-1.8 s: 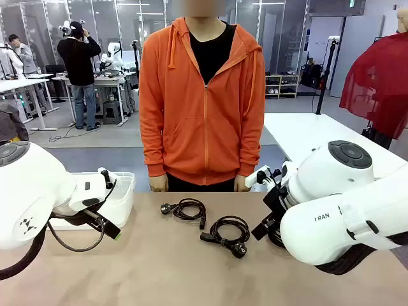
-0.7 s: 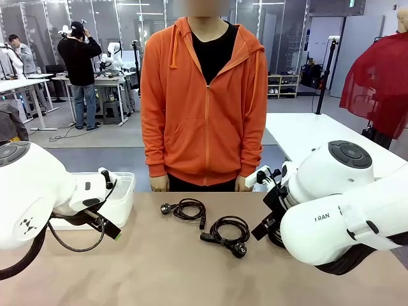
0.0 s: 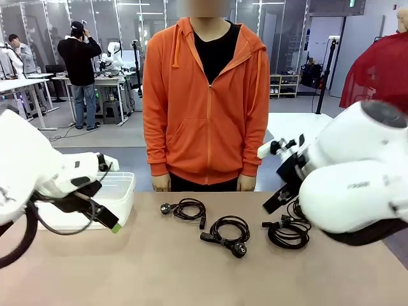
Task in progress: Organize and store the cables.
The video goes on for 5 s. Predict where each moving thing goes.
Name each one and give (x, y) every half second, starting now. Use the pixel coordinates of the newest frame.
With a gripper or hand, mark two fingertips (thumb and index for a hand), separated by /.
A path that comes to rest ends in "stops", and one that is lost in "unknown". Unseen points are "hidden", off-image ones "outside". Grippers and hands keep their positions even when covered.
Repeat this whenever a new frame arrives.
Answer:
black power cable: (186, 210) (186, 210) (186, 210) (186, 210) (186, 210) (186, 210) (187, 208) (192, 198) (205, 162) (221, 132) (241, 116)
hand on the left: (170, 190)/(165, 195) (172, 190)/(168, 195) (173, 189)/(169, 194) (175, 189)/(170, 194) (176, 189)/(172, 194) (186, 185)/(183, 192) (199, 185)/(198, 193) (201, 187)/(198, 195) (203, 151)/(202, 160) (220, 126)/(223, 136) (244, 111)/(244, 123)
hand on the right: (238, 189)/(242, 194) (240, 189)/(244, 194) (241, 189)/(245, 194) (242, 189)/(246, 194) (243, 189)/(247, 194) (247, 189)/(251, 194) (250, 187)/(254, 191) (247, 179)/(249, 184) (224, 156)/(227, 164) (224, 124)/(223, 134) (241, 107)/(243, 118)
robot's left gripper: (114, 228)/(93, 215) (75, 197)/(56, 182) (37, 178)/(17, 164) outside outside outside outside outside outside outside outside
robot's right gripper: (292, 192)/(269, 207) (349, 162)/(328, 177) (403, 158)/(381, 169) outside/(405, 173) outside stops

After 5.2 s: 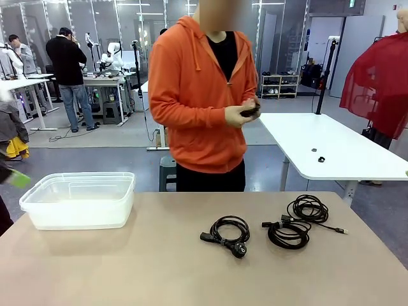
black power cable: (250, 112) (280, 106) (288, 100) (288, 102) (284, 102) (282, 107) (281, 106) (282, 104) (283, 97) (280, 91) (277, 102)
hand on the left: (254, 106)/(252, 118) (279, 100)/(283, 113) (286, 93)/(294, 107) (286, 93)/(292, 107) (285, 93)/(285, 107) (279, 94)/(281, 107) (278, 94)/(281, 106) (278, 92)/(281, 105) (278, 86)/(281, 102) (274, 81)/(278, 98) (280, 89)/(281, 104)
hand on the right: (248, 102)/(252, 113) (278, 94)/(295, 92) (284, 91)/(307, 89) (285, 93)/(305, 91) (279, 93)/(300, 92) (278, 94)/(299, 92) (277, 93)/(295, 91) (276, 91)/(292, 90) (277, 85)/(295, 84) (276, 75)/(298, 77) (278, 88)/(288, 89)
robot's left gripper: (26, 184)/(11, 162) (111, 174)/(99, 153) (166, 161)/(153, 142) (210, 170)/(198, 149) (241, 187)/(233, 164) (240, 188)/(232, 165) (238, 190)/(231, 167) (233, 200)/(228, 178) (226, 208)/(225, 186) (220, 215)/(221, 193) (217, 221)/(218, 200)

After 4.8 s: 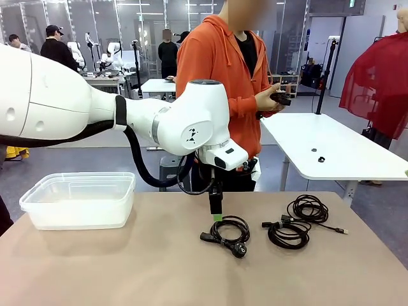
black power cable: (278, 99) (276, 105) (278, 104) (281, 101) (281, 104) (278, 111) (275, 117) (277, 117) (280, 117) (280, 115) (280, 108)
black power cable with grey strap: (228, 235) (228, 235) (228, 235) (228, 235) (228, 235) (228, 235) (228, 235) (227, 236) (226, 237) (230, 224) (236, 203)
hand on the left: (279, 85)/(280, 102) (282, 95)/(282, 108) (285, 98)/(283, 108) (288, 96)/(283, 106) (288, 98)/(283, 108) (286, 102)/(283, 112) (284, 105)/(282, 115) (291, 107)/(282, 119) (289, 110)/(283, 120) (291, 105)/(284, 117) (291, 97)/(284, 112)
hand on the right: (278, 85)/(289, 86) (277, 92)/(286, 94) (279, 91)/(289, 95) (280, 87)/(293, 92) (281, 90)/(293, 96) (283, 96)/(291, 104) (285, 102)/(289, 111) (287, 106)/(296, 108) (287, 107)/(298, 111) (282, 103)/(295, 102) (280, 90)/(289, 97)
robot's left gripper: (218, 218)/(219, 197) (213, 225)/(213, 205) (213, 236)/(215, 216) (215, 245)/(219, 225) (219, 250)/(223, 230) (219, 252)/(223, 231) (221, 253)/(224, 237) (222, 251)/(224, 241) (223, 247)/(224, 243) (226, 239)/(227, 235) (235, 209)/(236, 205)

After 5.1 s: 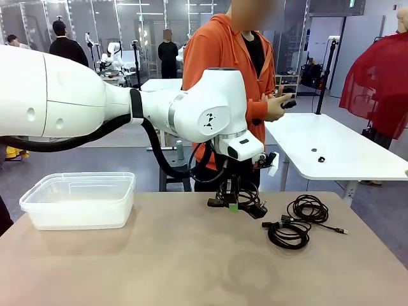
black power cable: (280, 106) (275, 105) (277, 104) (278, 103) (280, 109) (276, 109) (276, 119) (276, 118) (277, 116) (278, 117) (278, 119)
black power cable with grey strap: (238, 198) (237, 200) (204, 181) (171, 163) (110, 156) (71, 155) (69, 159) (58, 169) (48, 178) (49, 184) (53, 190)
hand on the left: (291, 95)/(284, 110) (280, 98)/(282, 110) (286, 96)/(283, 109) (293, 95)/(284, 108) (293, 100)/(286, 114) (290, 99)/(282, 113) (290, 112)/(285, 124) (289, 111)/(285, 121) (288, 111)/(284, 119) (291, 112)/(287, 120) (294, 113)/(291, 121)
hand on the right: (280, 87)/(288, 96) (276, 92)/(283, 96) (279, 86)/(286, 95) (282, 81)/(288, 93) (282, 95)/(293, 96) (284, 93)/(288, 99) (284, 106)/(294, 111) (283, 106)/(293, 109) (283, 105)/(292, 107) (282, 106)/(290, 110) (282, 107)/(287, 115)
robot's left gripper: (235, 209)/(236, 205) (234, 210)/(235, 206) (215, 193)/(216, 189) (166, 172)/(167, 168) (102, 167)/(102, 163) (70, 168)/(69, 164) (70, 168)/(70, 165) (51, 181)/(52, 178) (42, 188)/(43, 185) (45, 197)/(46, 194) (49, 201)/(50, 199)

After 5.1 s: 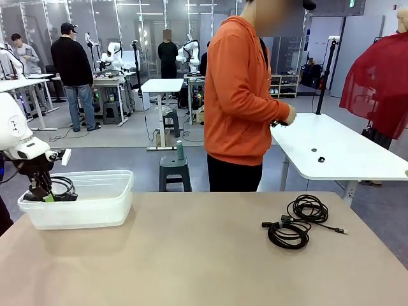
black power cable: (279, 119) (280, 121) (294, 119) (303, 121) (294, 124) (286, 128) (273, 127) (268, 126) (266, 128) (265, 127) (268, 125)
black power cable with grey strap: (54, 191) (58, 200) (53, 202) stops
hand on the left: (295, 113)/(291, 122) (320, 156)/(324, 156) (319, 155)/(322, 155) (304, 110)/(302, 117) (296, 111)/(293, 119) (287, 115)/(285, 122) (282, 113)/(282, 119) (280, 114)/(280, 120) (279, 117)/(278, 123) (277, 117)/(278, 123) (280, 114)/(281, 120)
hand on the right: (282, 108)/(287, 115) outside (288, 109)/(293, 114) (293, 107)/(300, 112) (288, 110)/(294, 115) (283, 111)/(289, 117) (278, 109)/(282, 115) (276, 108)/(281, 116) (275, 111)/(280, 119) (274, 109)/(280, 118) (275, 107)/(282, 114)
robot's left gripper: (50, 204)/(51, 200) (43, 210)/(49, 198) (35, 212)/(43, 198) (36, 211)/(44, 197) (36, 211)/(44, 197) (36, 211)/(44, 197) (36, 211)/(44, 197) (81, 187)/(90, 173) (89, 163)/(94, 152) (85, 165)/(79, 152) (71, 155)/(64, 137)

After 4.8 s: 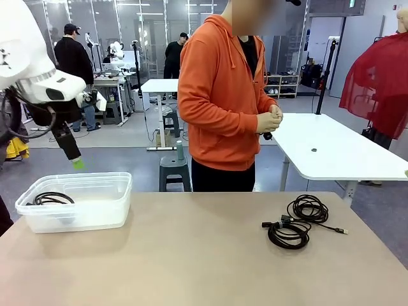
black power cable: (266, 127) (270, 122) (273, 113) (273, 112) (273, 117) (271, 122) (272, 125) (273, 126) (273, 130) (271, 136) (261, 143)
black power cable with grey strap: (52, 204) (52, 204) (52, 204) (52, 204) (53, 204) (54, 205) (55, 206) (57, 207) stops
small black cable tie: hidden (279, 114) (276, 93) (279, 97) hidden hidden hidden hidden hidden (275, 136) (261, 143)
hand on the left: (279, 116)/(279, 122) (281, 111)/(282, 117) (282, 101)/(284, 106) (283, 100)/(285, 106) (286, 104)/(286, 112) (289, 109)/(288, 118) (291, 114)/(289, 122) (293, 118)/(290, 125) (286, 126)/(283, 131) (273, 136)/(269, 140) (258, 142)/(257, 147)
hand on the right: (275, 109)/(281, 116) (276, 105)/(282, 111) (275, 94)/(283, 98) (275, 93)/(284, 96) (279, 98)/(287, 103) (284, 105)/(290, 112) (287, 110)/(293, 117) (288, 112)/(294, 120) (283, 121)/(288, 128) (273, 134)/(276, 140) (262, 140)/(266, 149)
robot's left gripper: (78, 167)/(71, 150) (61, 152)/(57, 130) (51, 153)/(47, 130) stops

